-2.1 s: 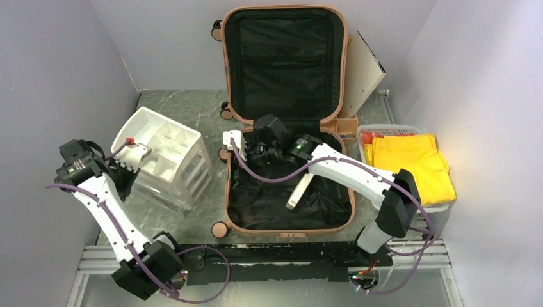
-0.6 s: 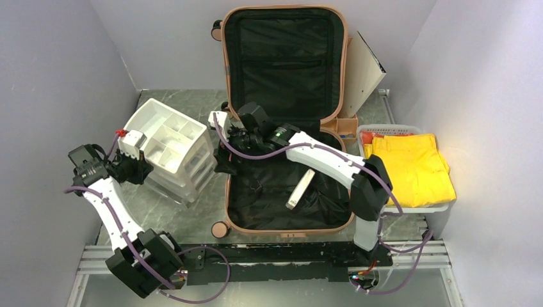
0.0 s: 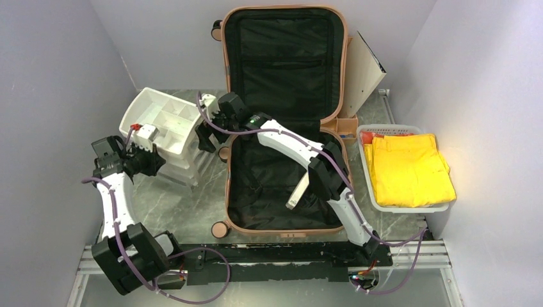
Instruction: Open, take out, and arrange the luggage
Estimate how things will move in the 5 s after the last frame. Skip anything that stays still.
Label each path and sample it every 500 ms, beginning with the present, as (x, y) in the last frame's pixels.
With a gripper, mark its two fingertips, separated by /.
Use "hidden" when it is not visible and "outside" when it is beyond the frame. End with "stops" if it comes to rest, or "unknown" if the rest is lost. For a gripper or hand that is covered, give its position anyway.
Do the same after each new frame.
robot's left gripper: (165, 160)/(165, 161) (166, 161)/(166, 162) (169, 173)/(169, 173) (160, 169)/(160, 169) (151, 171)/(151, 171) (149, 171)/(149, 171) (145, 164)/(154, 171) (152, 169)/(156, 183) (160, 167)/(160, 180) (163, 174)/(162, 183) (163, 177)/(162, 178)
robot's right gripper: (199, 149)/(212, 133) (209, 155)/(222, 139) (250, 150)/(261, 130) (263, 152)/(273, 135) (280, 129)/(300, 114) (335, 85)/(361, 81) (286, 125)/(303, 112) (335, 105)/(358, 105) (341, 106)/(363, 109) stops

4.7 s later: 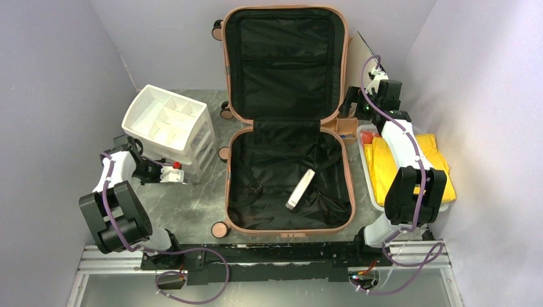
white plastic drawer organizer: (170, 133) (169, 136) (158, 145) (154, 151) stops
clear plastic drawer: (176, 162) (171, 175) (162, 186) (160, 192) stops
long white box: (300, 189) (300, 189) (300, 189) (300, 189) (300, 189) (300, 189) (300, 189) (300, 189) (296, 187) (286, 177) (271, 163)
robot's left gripper: (163, 175)/(163, 178) (161, 185)/(161, 186) (154, 202)/(154, 202) (156, 208)/(156, 208) (155, 204)/(155, 220) (152, 195)/(153, 219) (148, 173)/(155, 199) (149, 155)/(165, 181) (142, 126)/(164, 146) (183, 100)/(200, 123) (234, 120)/(241, 149)
robot's right gripper: (340, 109)/(362, 111) (343, 109)/(365, 112) (347, 109)/(369, 110) (306, 125)/(325, 109) (271, 152)/(281, 127) (303, 172)/(304, 145) (311, 195)/(301, 171) (307, 200)/(294, 179) (299, 198)/(294, 191) (286, 182)/(285, 179) (267, 165)/(267, 161)

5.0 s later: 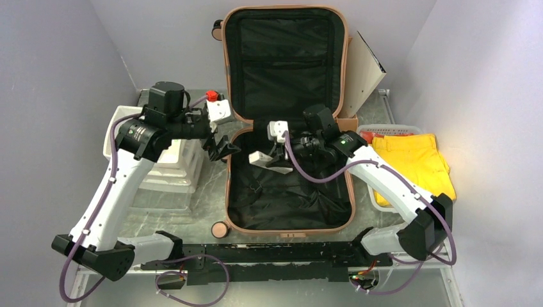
long white box: (270, 162) (266, 158) (266, 159) (266, 159) (247, 157) hidden hidden hidden hidden (160, 194) hidden
robot's left gripper: (235, 121)/(241, 149) (251, 134)/(252, 162) (256, 140)/(256, 163) (257, 152)/(257, 157) (245, 152)/(246, 157) (198, 169)/(201, 174) (173, 183)/(176, 188) (151, 186)/(153, 192) (147, 182)/(149, 193) (151, 174)/(156, 200) (161, 182)/(167, 209)
robot's right gripper: (266, 164)/(266, 160) (262, 158)/(261, 154) (261, 159)/(261, 155) (260, 161)/(260, 155) (262, 170)/(262, 146) (269, 161)/(272, 138) (270, 163)/(274, 139) (271, 162)/(274, 137) (271, 162)/(274, 137) (269, 162)/(271, 138) (263, 162)/(264, 138)

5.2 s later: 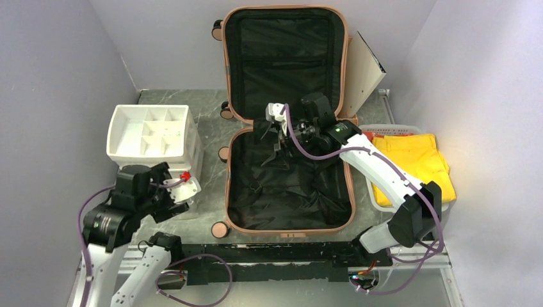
clear plastic drawer: (162, 193) (162, 193) (162, 193) (162, 193) (162, 193) (162, 193) (162, 193) (162, 193) (162, 193) (163, 185) (164, 175)
robot's left gripper: (158, 175)/(172, 202) (128, 155)/(158, 169) (131, 88)/(165, 102) (126, 120)/(157, 134) (148, 172)/(167, 196) (151, 194)/(157, 212) (161, 203)/(161, 203) (166, 214)/(166, 214) (170, 211)/(170, 211) (169, 208)/(169, 208) (166, 189)/(166, 190)
robot's right gripper: (261, 166)/(261, 141) (249, 164)/(249, 137) (245, 164)/(247, 139) (240, 148)/(248, 124) (209, 129)/(220, 112) (201, 121)/(214, 108) (201, 121)/(214, 107) (202, 122)/(216, 110) (198, 121)/(210, 109) (196, 128)/(206, 116) (195, 128)/(205, 116)

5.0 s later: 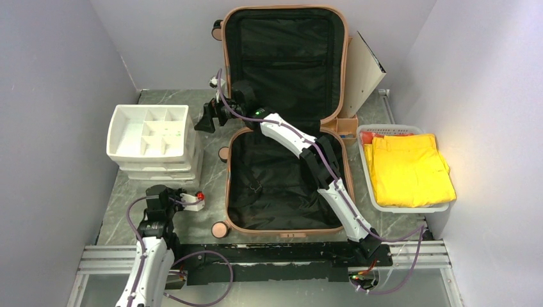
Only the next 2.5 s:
robot's left gripper: (166, 189)/(166, 189) (166, 182)/(166, 182) (170, 183)/(170, 203) (148, 136)/(167, 162) (162, 142)/(188, 158) (165, 152)/(192, 171)
robot's right gripper: (195, 128)/(205, 116) (195, 129)/(205, 117) (221, 128)/(234, 113) (269, 143)/(283, 122) (352, 157)/(384, 139) (348, 175)/(376, 157)

